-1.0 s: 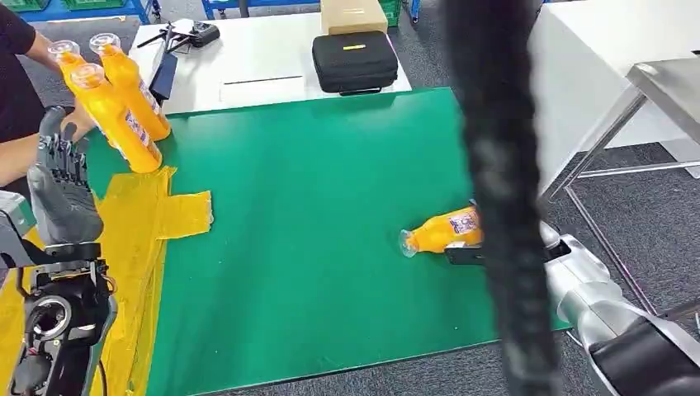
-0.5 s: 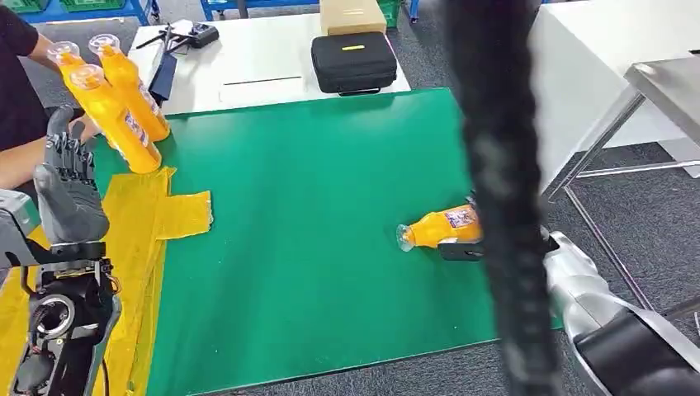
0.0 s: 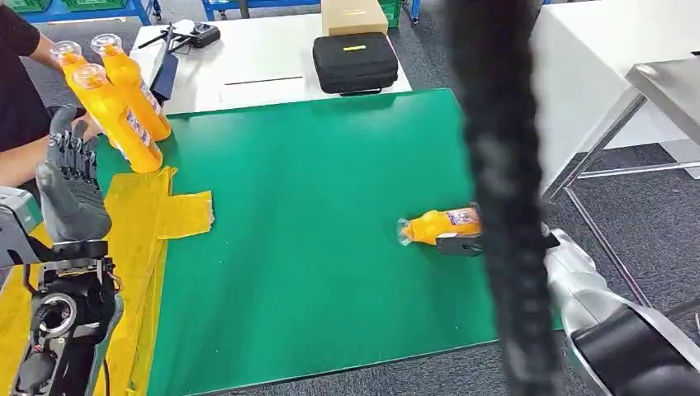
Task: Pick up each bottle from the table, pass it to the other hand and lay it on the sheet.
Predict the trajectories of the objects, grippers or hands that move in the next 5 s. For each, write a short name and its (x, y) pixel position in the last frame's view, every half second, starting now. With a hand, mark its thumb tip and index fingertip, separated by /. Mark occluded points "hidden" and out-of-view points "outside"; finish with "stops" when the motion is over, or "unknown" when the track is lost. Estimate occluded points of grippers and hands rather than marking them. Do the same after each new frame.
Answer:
orange juice bottle: (459, 224) (464, 224) (457, 194) (451, 164) (444, 133) (362, 136) (280, 139) (247, 143) (230, 142) (218, 138) (225, 146)
left robot hand: (45, 165)/(69, 106) (43, 161)/(70, 103) (59, 166)/(84, 114) (76, 171)/(98, 125) (93, 176)/(113, 137) (133, 173)/(131, 126) (173, 170)/(149, 115) (210, 162)/(165, 115) (240, 160)/(193, 128) (259, 174)/(220, 144) (255, 177)/(219, 144)
right robot hand: (470, 242)/(474, 203) (477, 242)/(483, 206) (460, 221)/(477, 190) (444, 199)/(471, 175) (428, 178)/(465, 160) (364, 185)/(390, 152) (299, 192)/(315, 144) (278, 194)/(287, 140) (266, 197)/(273, 141) (251, 198)/(262, 146) (246, 205)/(264, 157)
human hand on the left: (97, 100)/(117, 112) (97, 100)/(117, 112) (97, 100)/(117, 111) (97, 100)/(116, 110) (96, 101)/(116, 109) (97, 101)/(116, 109) (97, 101)/(117, 109) (97, 101)/(117, 109) (97, 101)/(117, 109) (90, 108)/(107, 116) (54, 143)/(57, 150)

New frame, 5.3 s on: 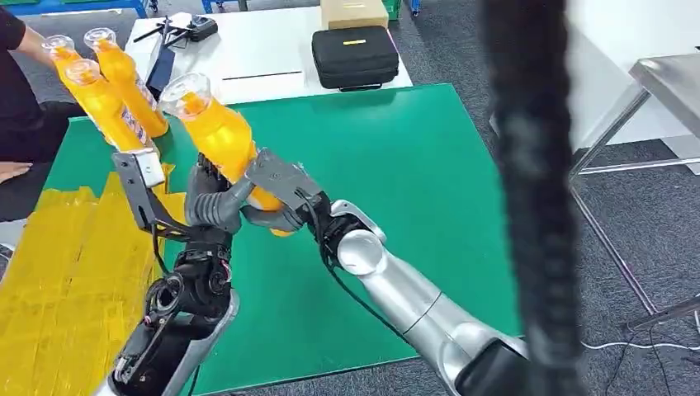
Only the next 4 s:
orange juice bottle: (230, 151) (225, 159) (220, 166) (219, 168) (191, 141) (127, 119) (102, 158) (131, 220) (149, 237)
left robot hand: (253, 178)/(219, 143) (251, 183)/(222, 147) (248, 188)/(225, 151) (252, 184)/(229, 152) (232, 151)/(192, 130) (166, 131)/(119, 101) (120, 172)/(111, 120) (152, 222)/(157, 189) (159, 236)/(162, 197)
right robot hand: (243, 209)/(266, 164) (242, 215)/(260, 166) (240, 222)/(254, 167) (240, 228)/(252, 164) (266, 226)/(276, 167) (328, 210)/(333, 171) (380, 192)/(385, 147) (398, 184)/(393, 133) (400, 183)/(395, 130)

